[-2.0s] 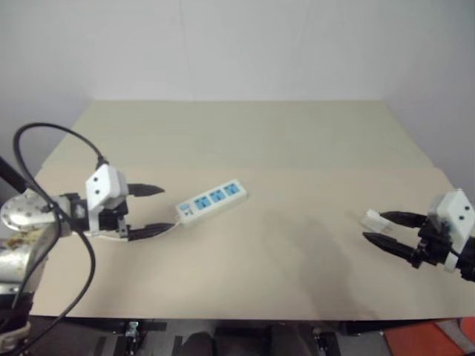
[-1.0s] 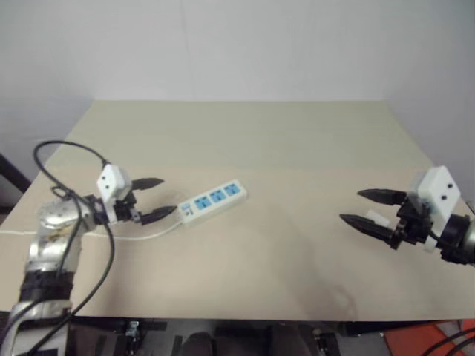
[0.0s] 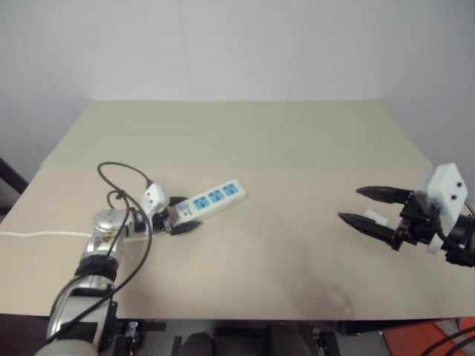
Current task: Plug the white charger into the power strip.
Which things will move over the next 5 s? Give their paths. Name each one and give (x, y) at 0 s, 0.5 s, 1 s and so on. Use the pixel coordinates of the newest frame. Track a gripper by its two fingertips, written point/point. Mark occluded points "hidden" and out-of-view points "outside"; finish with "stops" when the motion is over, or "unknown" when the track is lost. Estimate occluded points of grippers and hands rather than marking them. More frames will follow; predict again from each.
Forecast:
white power strip with blue sockets: (212, 202) (212, 203) (217, 205) (260, 224) (270, 228) (272, 229) (271, 229) (269, 229) (268, 229) (266, 229) (263, 230)
white charger: (376, 222) (376, 222) (376, 222) (381, 225) (383, 225) (384, 225) (383, 225) (382, 224) (381, 223) (357, 210) (276, 174)
left gripper: (189, 199)/(202, 222) (189, 200)/(202, 220) (194, 202)/(206, 223) (236, 211)/(240, 237) (245, 214)/(248, 241) (247, 214)/(249, 242) (246, 215)/(248, 242) (245, 215)/(247, 242) (243, 215)/(246, 243) (242, 214)/(244, 243) (239, 215)/(241, 243)
right gripper: (355, 191)/(338, 214) (358, 182)/(341, 207) (358, 178)/(340, 203) (359, 179)/(341, 203) (376, 176)/(354, 197) (389, 191)/(370, 204) (381, 201)/(366, 214) (378, 209)/(364, 222) (375, 215)/(364, 226) (349, 204)/(342, 213) (267, 165)/(263, 174)

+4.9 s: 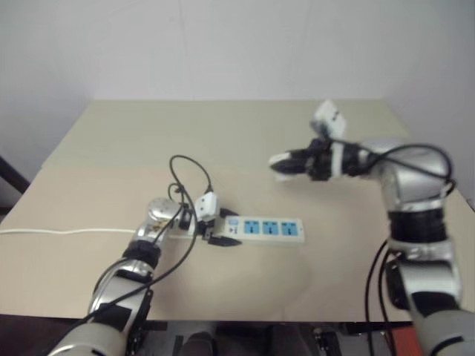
white power strip with blue sockets: (264, 230) (259, 230) (258, 230) (258, 230) (257, 231) (256, 233) stops
white charger: (282, 167) (250, 201) (239, 210) (240, 214) (241, 217) (242, 219) (242, 222) stops
left gripper: (240, 215)/(242, 243) (235, 215)/(238, 243) (233, 215)/(237, 244) (234, 216)/(237, 245) (233, 218)/(236, 246) (231, 219)/(235, 248) (230, 221)/(234, 249) (231, 222)/(234, 250) (231, 222)/(235, 250) (230, 222)/(234, 250) (225, 220)/(225, 249)
right gripper: (273, 158)/(269, 167) (244, 192)/(239, 203) (234, 201)/(228, 213) (236, 204)/(231, 217) (237, 207)/(232, 220) (238, 209)/(233, 223) (238, 212)/(234, 226) (239, 212)/(234, 226) (240, 213)/(235, 226) (242, 212)/(237, 235) (245, 211)/(241, 237)

